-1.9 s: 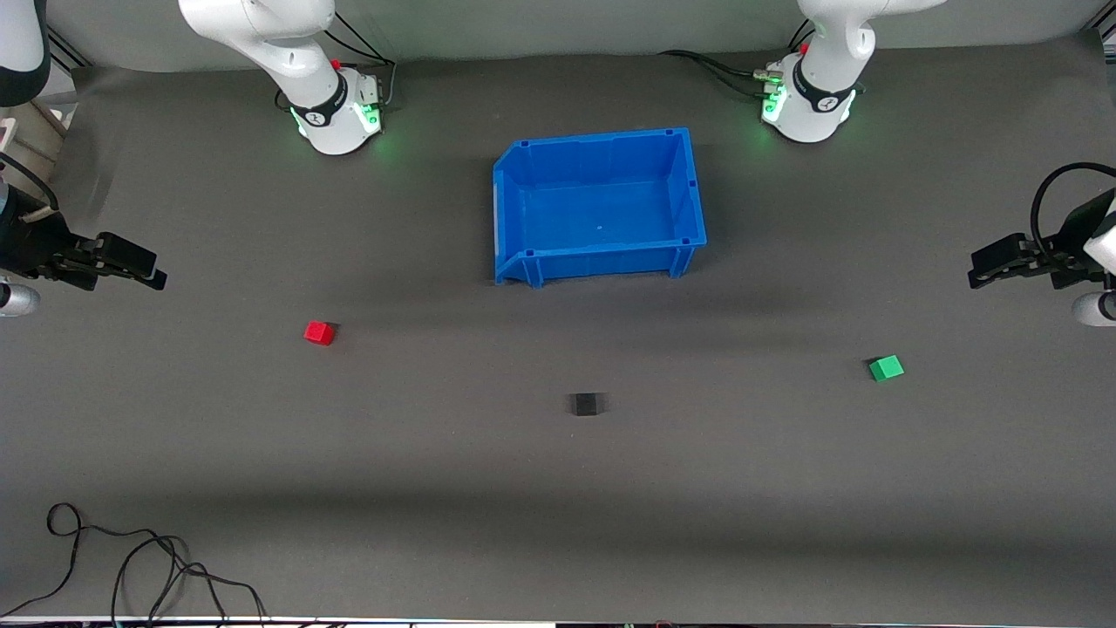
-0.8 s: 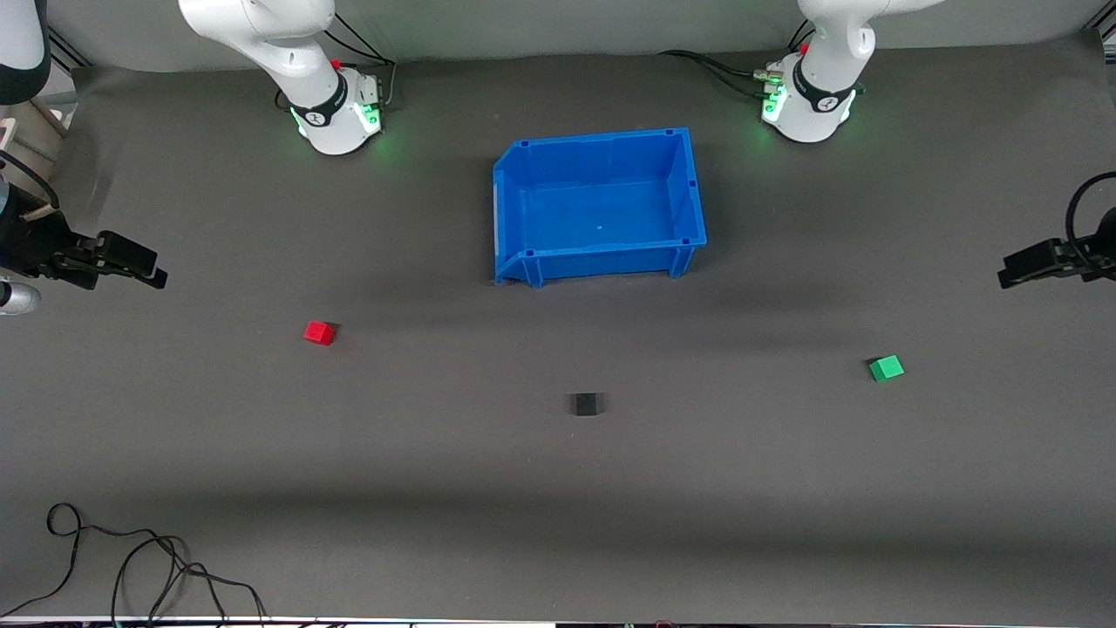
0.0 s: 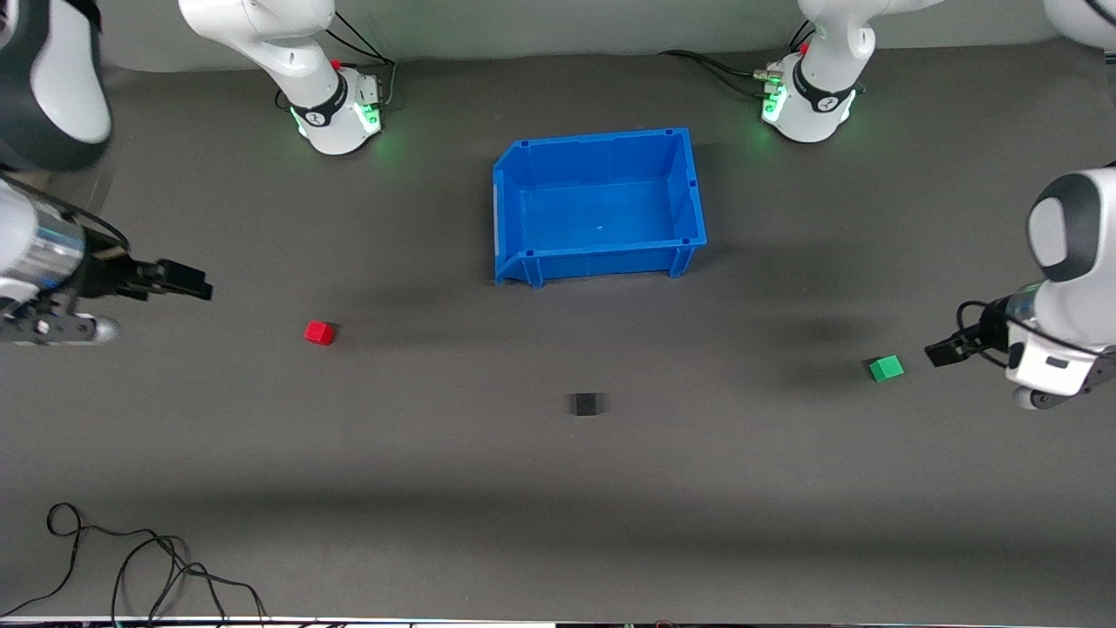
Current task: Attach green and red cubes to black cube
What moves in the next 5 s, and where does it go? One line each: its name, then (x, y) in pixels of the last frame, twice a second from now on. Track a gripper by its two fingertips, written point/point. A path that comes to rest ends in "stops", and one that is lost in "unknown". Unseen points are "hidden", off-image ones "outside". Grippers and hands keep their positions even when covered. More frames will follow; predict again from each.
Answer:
green cube: (886, 368) (886, 368) (886, 368) (886, 368) (886, 368) (888, 368) (893, 369) (879, 377) (839, 392) (816, 402) (800, 415)
robot's left gripper: (931, 354)/(981, 327) (896, 381)/(938, 361) (887, 376)/(930, 364) (881, 374)/(915, 364) (875, 378)/(904, 370) (874, 379)/(902, 371) (887, 386)/(905, 380) (878, 395)/(895, 384) (841, 410)/(852, 392) (806, 420)/(814, 400) (812, 429)/(817, 408)
robot's right gripper: (150, 295)/(208, 294) (210, 324)/(260, 325) (255, 331)/(298, 335) (277, 337)/(317, 342) (310, 339)/(348, 346) (306, 340)/(343, 349) (306, 341)/(343, 349) (307, 340)/(344, 349) (307, 340)/(343, 348) (318, 343)/(336, 346) (319, 341)/(336, 344)

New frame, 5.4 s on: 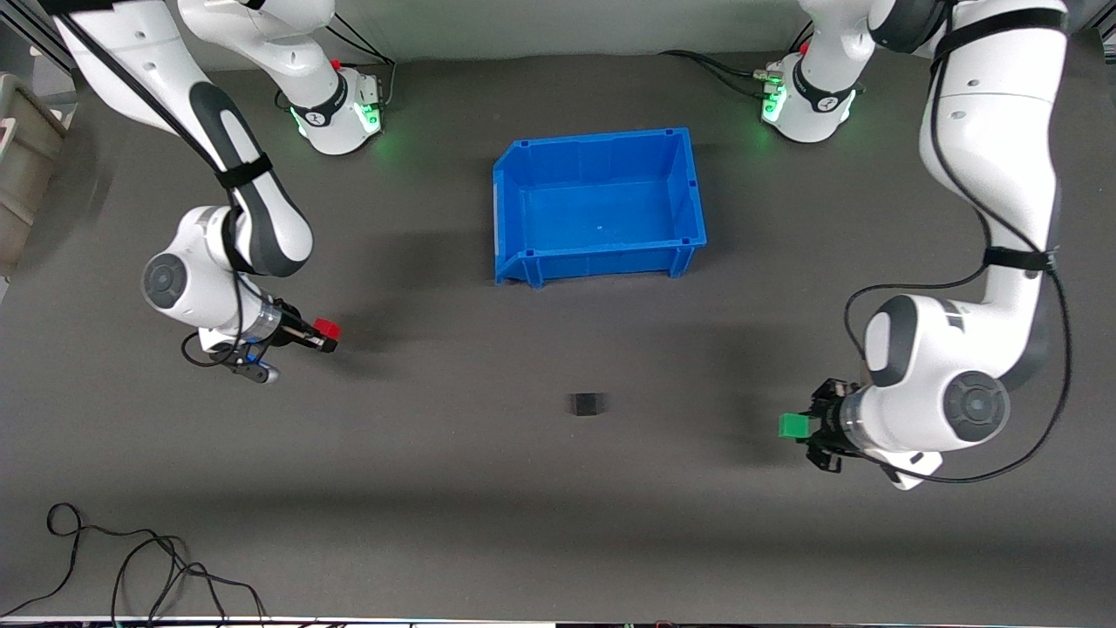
red cube: (326, 331) (375, 342) (425, 354) (477, 370) (529, 386) (550, 400) (558, 405) stops
green cube: (793, 426) (731, 422) (681, 419) (655, 415) (630, 411) (619, 409) (613, 407) stops
robot's left gripper: (800, 441)/(802, 419) (723, 443)/(723, 422) (684, 427)/(684, 406) (660, 423)/(659, 403) (635, 421)/(634, 401) (629, 421)/(628, 402) (621, 418)/(620, 398) stops
robot's right gripper: (317, 339)/(332, 346) (338, 335)/(349, 352) (438, 348)/(442, 369) (503, 364)/(503, 384) (536, 377)/(534, 398) (546, 397)/(542, 417) (552, 401)/(548, 420) (559, 395)/(556, 414) (558, 396)/(555, 416) (560, 400)/(557, 420) (557, 396)/(552, 432)

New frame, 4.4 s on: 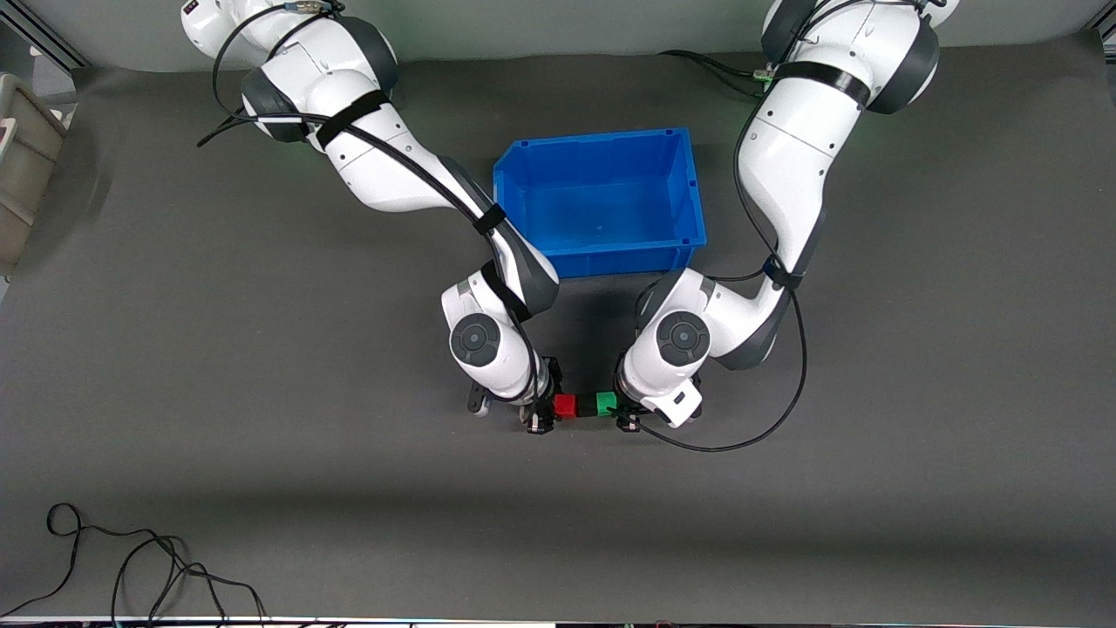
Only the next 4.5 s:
robot's left gripper: (615, 415)/(614, 395) (614, 414)/(613, 395) (621, 436)/(620, 398) (697, 432)/(716, 380) (866, 360)/(917, 331) (975, 333)/(1041, 320) (947, 312)/(1016, 308) (933, 288)/(1004, 287) (940, 281)/(1013, 280) (945, 279)/(1017, 277)
robot's right gripper: (560, 399)/(557, 419) (558, 399)/(553, 427) (546, 398)/(543, 446) (457, 351)/(482, 402) (236, 250)/(291, 278) (107, 273)/(174, 274) (141, 281)/(204, 279) stops

